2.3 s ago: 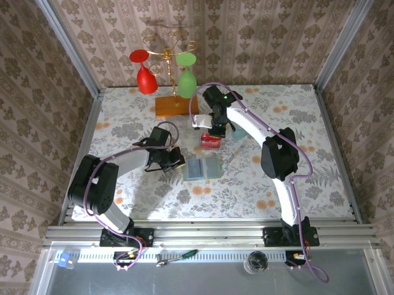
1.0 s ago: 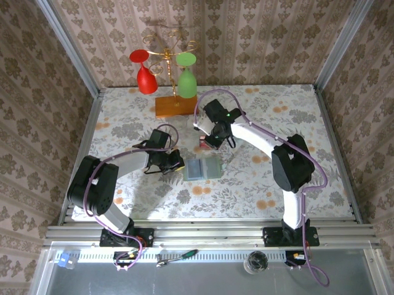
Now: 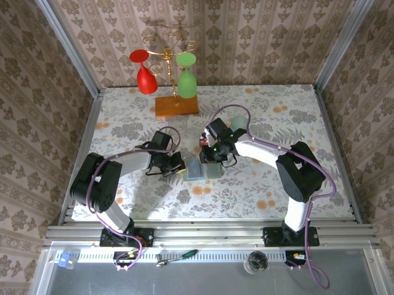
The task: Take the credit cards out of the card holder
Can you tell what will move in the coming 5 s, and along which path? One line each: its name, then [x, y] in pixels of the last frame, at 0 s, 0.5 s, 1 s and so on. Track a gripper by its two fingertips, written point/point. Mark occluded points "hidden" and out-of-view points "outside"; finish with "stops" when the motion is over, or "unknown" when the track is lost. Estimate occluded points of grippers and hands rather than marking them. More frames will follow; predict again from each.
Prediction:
robot's left gripper: [184, 169]/[184, 169] [184, 171]/[184, 171] [184, 172]/[184, 172] [184, 172]/[184, 172] [184, 172]/[184, 172] [184, 172]/[184, 172] [183, 172]/[184, 172] [184, 168]/[184, 167] [191, 164]/[193, 163] [193, 168]/[195, 167] [195, 167]/[196, 166]
robot's right gripper: [202, 161]/[204, 161] [200, 163]/[203, 163] [196, 168]/[202, 169] [192, 166]/[197, 167] [191, 168]/[196, 169] [195, 168]/[200, 168] [197, 168]/[203, 168] stops

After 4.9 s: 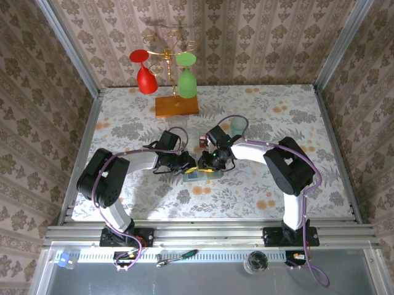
robot's left gripper: [194, 168]/[196, 167] [196, 166]/[197, 165] [198, 164]/[200, 163] [203, 162]/[207, 159] [206, 162]/[211, 159] [206, 164]/[212, 160] [200, 160]/[205, 157] [190, 166]/[194, 163] [189, 168]/[190, 167] [187, 170]/[188, 170] [187, 170]/[187, 170]
robot's right gripper: [200, 168]/[204, 169] [201, 168]/[205, 169] [203, 161]/[207, 162] [209, 158]/[213, 159] [214, 156]/[218, 158] [214, 156]/[218, 158] [212, 160]/[217, 161] [202, 162]/[207, 164] [199, 165]/[203, 166] [197, 166]/[201, 168] [197, 167]/[200, 168]

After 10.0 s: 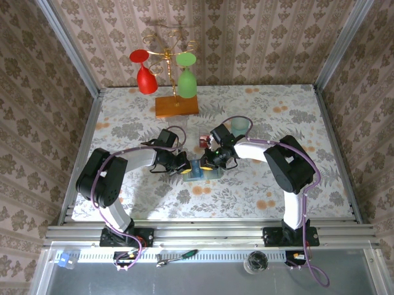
blue credit card: [198, 168] [201, 167] [206, 167] [207, 167] [206, 168] [206, 168] [208, 165] [211, 161] [213, 151] [216, 139] [214, 126]
robot's left gripper: [190, 170]/[190, 170] [190, 170]/[190, 169] [190, 170]/[190, 169] [190, 170]/[190, 169] [190, 170]/[190, 169] [190, 170]/[190, 169] [190, 169]/[190, 169] [190, 169]/[190, 169] [188, 164]/[188, 164] [185, 166]/[185, 166] [182, 164]/[182, 164]
robot's right gripper: [201, 167]/[202, 167] [205, 165]/[206, 165] [210, 165]/[210, 165] [211, 163]/[211, 163] [208, 164]/[209, 165] [206, 166]/[208, 166] [207, 166]/[207, 166] [212, 161]/[212, 161] [219, 153]/[219, 153] [218, 139]/[218, 139] [216, 124]/[216, 124]

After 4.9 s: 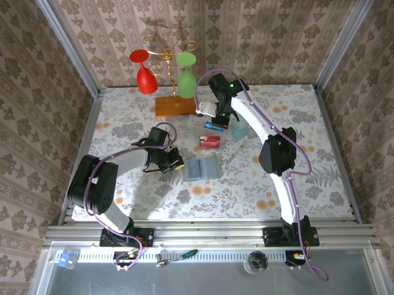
robot's right gripper: [216, 125]/[216, 125] [214, 126]/[214, 125] [214, 124]/[214, 121] [213, 127]/[215, 124] [209, 138]/[213, 136] [204, 155]/[208, 155] [198, 161]/[203, 161] [196, 164]/[202, 165] stops

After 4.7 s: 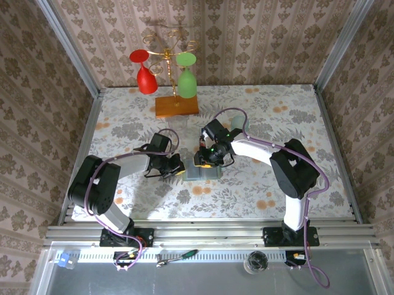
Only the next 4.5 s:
robot's left gripper: [184, 170]/[184, 170] [183, 171]/[183, 171] [184, 172]/[184, 172] [184, 172]/[184, 172] [184, 172]/[184, 172] [184, 172]/[184, 172] [183, 172]/[184, 172] [183, 170]/[184, 169] [190, 167]/[193, 165] [192, 169]/[194, 167]

